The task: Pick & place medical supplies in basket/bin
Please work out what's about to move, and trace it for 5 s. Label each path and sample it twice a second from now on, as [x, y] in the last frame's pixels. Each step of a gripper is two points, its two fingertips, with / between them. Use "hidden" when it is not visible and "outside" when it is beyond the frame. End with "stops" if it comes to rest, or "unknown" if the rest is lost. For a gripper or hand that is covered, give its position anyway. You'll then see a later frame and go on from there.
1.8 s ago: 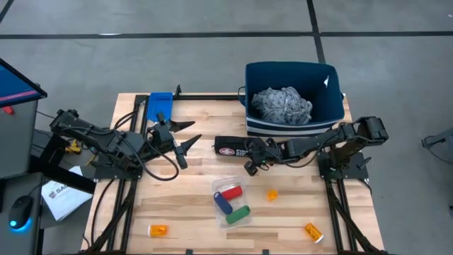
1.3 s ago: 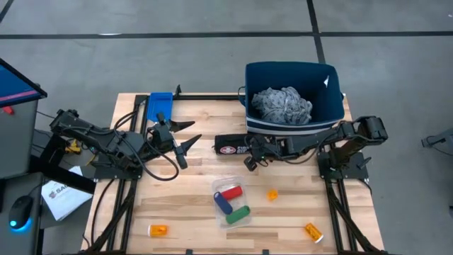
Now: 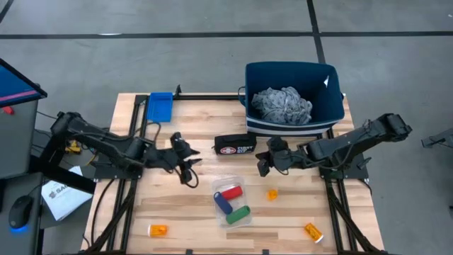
robot's left gripper: [200, 153]/[201, 159] [214, 161]/[214, 162] [217, 155]/[217, 155] [219, 151]/[219, 151] [219, 146]/[219, 146] [215, 153]/[215, 153] [179, 197]/[175, 204] [161, 219]/[156, 234] [163, 220]/[159, 236] [164, 223]/[161, 239] [165, 224]/[165, 235]
robot's right gripper: [256, 155]/[256, 155] [257, 160]/[257, 160] [258, 160]/[258, 160] [259, 159]/[259, 159] [259, 158]/[259, 158] [258, 159]/[258, 159] [259, 167]/[259, 167] stops

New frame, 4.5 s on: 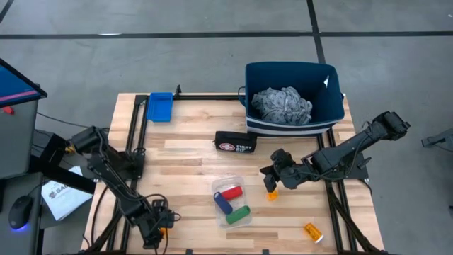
orange pill bottle: [158, 230] [164, 225] [172, 209] [186, 156] hidden hidden hidden hidden hidden [162, 107] [162, 107]
robot's left gripper: [164, 223]/[161, 239] [165, 224]/[165, 235] [179, 209]/[180, 217] [187, 136]/[194, 140] [164, 102]/[171, 101] [156, 98]/[163, 96] [155, 97]/[163, 93] [164, 91]/[176, 88] [207, 156]/[205, 171] [211, 160]/[214, 175] [211, 157]/[214, 172]
robot's right gripper: [260, 170]/[260, 170] [260, 170]/[260, 170] [260, 171]/[260, 171] [262, 169]/[262, 169] [267, 161]/[267, 161] [269, 160]/[269, 160] [269, 160]/[269, 160] [269, 159]/[269, 159] [270, 170]/[272, 168] [281, 190]/[284, 182] [272, 199]/[277, 185]

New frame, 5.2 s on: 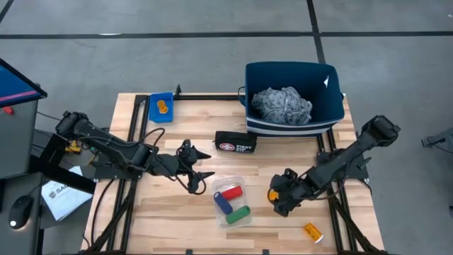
orange pill bottle: [273, 195] [273, 195] [275, 194] [274, 191] [273, 188] [269, 185] [264, 183] [256, 174] [246, 164] [243, 161] [242, 160]
robot's left gripper: [211, 158]/[214, 173] [211, 158]/[214, 173] [211, 158]/[214, 173] [211, 158]/[214, 173] [211, 158]/[215, 172] [211, 159]/[215, 173] [211, 159]/[214, 173] [216, 156]/[218, 173] [241, 154]/[242, 171] [246, 153]/[246, 168] [246, 153]/[246, 166]
robot's right gripper: [271, 201]/[275, 187] [269, 198]/[274, 185] [273, 198]/[278, 186] [273, 195]/[278, 184] [270, 193]/[274, 181] [270, 192]/[274, 182] [268, 195]/[270, 187] [254, 178]/[256, 169] [243, 169]/[244, 159] [241, 166]/[242, 157] [239, 164]/[241, 155]

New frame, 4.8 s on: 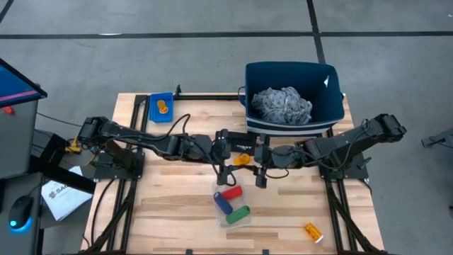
orange pill bottle: [242, 160] [242, 160] [240, 158] [234, 154] [185, 121] hidden hidden hidden hidden hidden hidden
robot's left gripper: [246, 153]/[246, 167] [246, 154]/[246, 163] [246, 153]/[246, 162] [239, 149]/[240, 158] [189, 115]/[195, 119] [153, 107]/[160, 105] [154, 103]/[160, 100] [157, 102]/[163, 99] [153, 98]/[162, 93] [173, 79]/[184, 79] [191, 97]/[198, 108]
robot's right gripper: [240, 164]/[241, 155] [239, 164]/[240, 154] [239, 165]/[240, 155] [241, 166]/[243, 154] [250, 174]/[254, 163] [254, 172]/[259, 162] [254, 170]/[260, 161] [254, 169]/[260, 161] [255, 170]/[261, 162] [258, 172]/[264, 164] [297, 211]/[304, 203]

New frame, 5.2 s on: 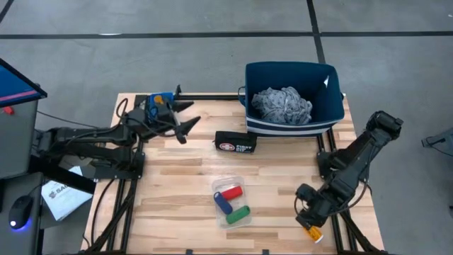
orange pill bottle: [314, 232] hidden [314, 232] [314, 232] [314, 232] [311, 231] [297, 210] [269, 174] [258, 168] [255, 164] [252, 159]
robot's left gripper: [194, 102]/[200, 116] [198, 108]/[203, 123] [197, 108]/[203, 122] [196, 106]/[202, 120] [196, 106]/[202, 120] [196, 106]/[202, 120] [199, 115]/[204, 129] [221, 136]/[223, 153] [248, 153]/[245, 169] [248, 152]/[245, 168] [248, 149]/[247, 165]
robot's right gripper: [303, 219]/[311, 210] [307, 231]/[317, 219] [312, 243]/[322, 230] [308, 241]/[317, 229] [310, 238]/[317, 228] [309, 235]/[314, 228] [293, 212]/[297, 203] [267, 178]/[270, 170] [255, 177]/[257, 168] [251, 171]/[253, 162] [248, 165]/[249, 156]

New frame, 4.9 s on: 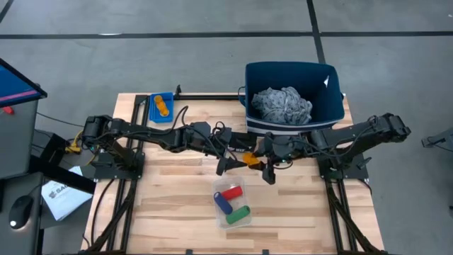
orange pill bottle: [252, 159] [250, 157] [250, 157] [250, 157] [244, 160] [232, 162] hidden hidden hidden hidden hidden
robot's left gripper: [248, 150]/[247, 166] [248, 148]/[247, 161] [248, 150]/[247, 160] [248, 152]/[247, 159] [245, 154]/[245, 161] [226, 153]/[227, 160] [181, 129]/[187, 133] [153, 122]/[160, 122] [146, 107]/[153, 106] [152, 106]/[159, 105] [155, 107]/[162, 106]
robot's right gripper: [248, 165]/[250, 156] [247, 164]/[249, 155] [247, 164]/[249, 155] [247, 164]/[248, 155] [249, 168]/[250, 157] [254, 173]/[256, 162] [257, 170]/[262, 160] [260, 168]/[265, 159] [265, 163]/[270, 154] [267, 162]/[272, 152] [269, 161]/[274, 153]

